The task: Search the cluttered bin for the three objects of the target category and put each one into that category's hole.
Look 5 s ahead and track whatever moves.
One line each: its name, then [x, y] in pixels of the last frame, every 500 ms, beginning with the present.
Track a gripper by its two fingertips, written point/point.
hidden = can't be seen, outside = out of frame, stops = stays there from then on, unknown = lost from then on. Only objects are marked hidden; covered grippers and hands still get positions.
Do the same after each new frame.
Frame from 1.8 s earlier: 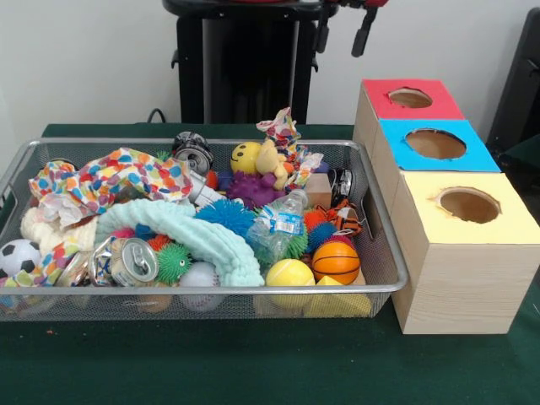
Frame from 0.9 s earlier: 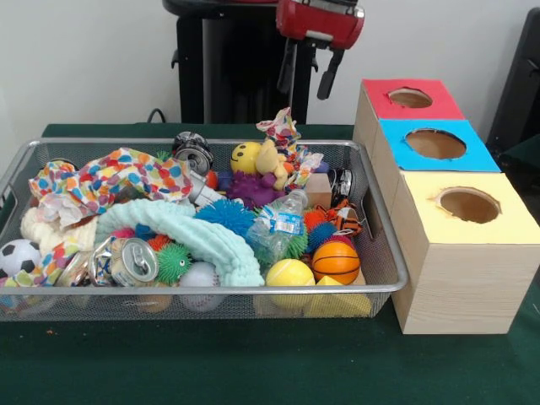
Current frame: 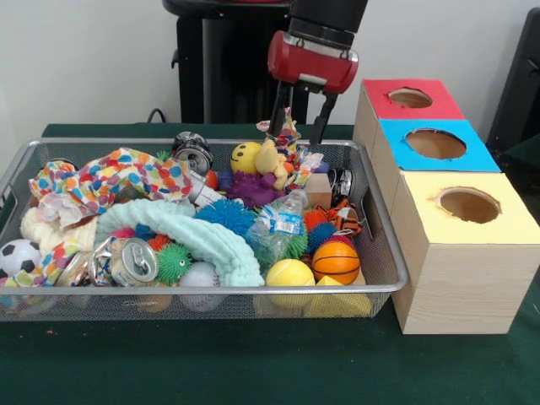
gripper: [306, 134]/[276, 128] [301, 157]/[271, 151] [295, 174]/[265, 169] [300, 185]/[272, 180] [301, 192]/[273, 186] [300, 208]/[272, 202] [301, 216]/[274, 211] [303, 213]/[276, 208] [302, 204]/[276, 197] [291, 201]/[263, 192] [291, 196]/[261, 185]

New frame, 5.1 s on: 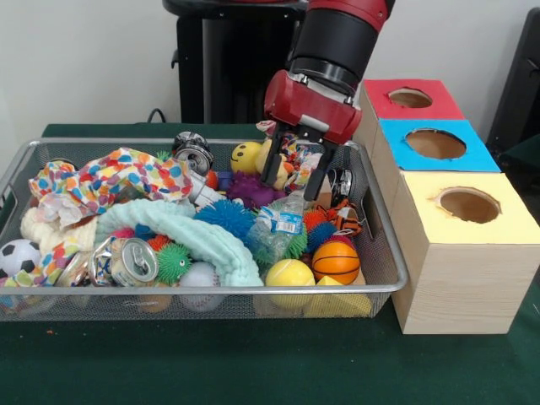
crushed clear plastic bottle: [276, 227] [276, 227] [276, 227] [279, 228] [289, 232] [292, 234] [288, 239] [291, 238] [304, 235] [308, 232] [313, 190]
gripper: [301, 193]/[270, 182] [297, 194]/[265, 181] [269, 205]/[238, 193] [263, 219]/[233, 208] [283, 226]/[253, 217] [293, 234]/[263, 226] [288, 245]/[257, 238] [294, 252]/[263, 245] [299, 254]/[285, 251] [297, 251]/[287, 250] [299, 209]/[289, 207]

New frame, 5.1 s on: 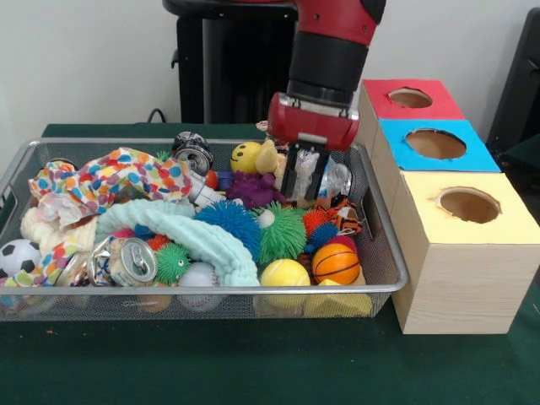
crushed clear plastic bottle: [314, 180] [312, 129] [335, 76] [340, 46] [345, 40] [373, 51] [376, 51] [377, 50] [385, 59] [396, 72] [402, 85]
gripper: [300, 195]/[289, 193] [303, 139]/[293, 136] [343, 85]/[335, 81] [330, 56]/[322, 51] [332, 42]/[325, 35] [356, 46]/[349, 39] [359, 43]/[353, 36] [361, 38]/[355, 29] [367, 46]/[361, 37] [379, 56]/[373, 48] [384, 71]/[379, 63]

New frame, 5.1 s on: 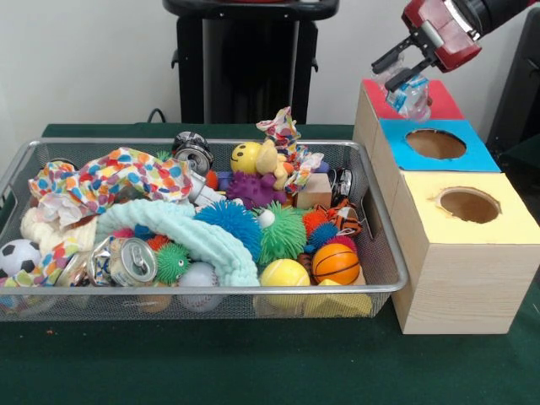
crushed clear plastic bottle: [404, 89] [407, 96] [412, 99] [420, 102] [426, 100] [435, 90] [436, 85] [432, 83] [428, 86] [423, 90] [415, 100]
gripper: [385, 77]/[380, 69] [386, 83]/[381, 76] [386, 86]/[381, 79] [396, 90]/[391, 83] [402, 86]/[397, 80] [411, 77]/[406, 71] [408, 70]/[403, 64] [402, 69]/[397, 63] [401, 70]/[396, 64] [395, 77]/[390, 71] [387, 85]/[382, 79]

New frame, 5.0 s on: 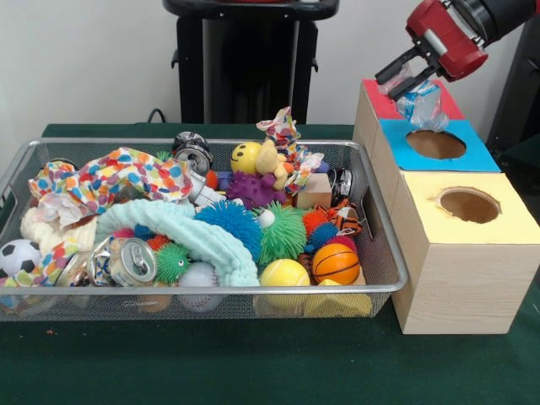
crushed clear plastic bottle: [415, 100] [413, 102] [418, 112] [429, 121] [424, 115] hidden hidden hidden hidden hidden hidden
gripper: [389, 83]/[384, 77] [386, 87]/[381, 81] [391, 97]/[386, 91] [402, 105]/[397, 99] [409, 110]/[398, 96] [417, 112]/[397, 88] [433, 100]/[410, 76] [424, 81]/[395, 59] [342, 80]/[311, 60] [273, 100]/[244, 83] [264, 126]/[236, 113]

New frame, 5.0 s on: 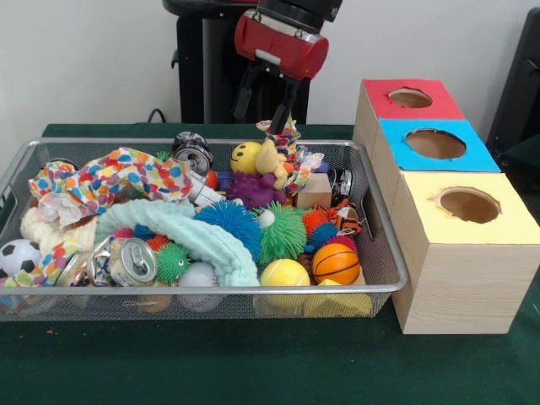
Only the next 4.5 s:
gripper: [265, 128]/[237, 116] [254, 133]/[225, 122] [212, 132]/[182, 121] [192, 131]/[160, 122] [195, 143]/[162, 135] [180, 166]/[147, 160] [146, 185]/[115, 179] [144, 201]/[114, 196] [164, 215]/[136, 211] [168, 220]/[139, 218]

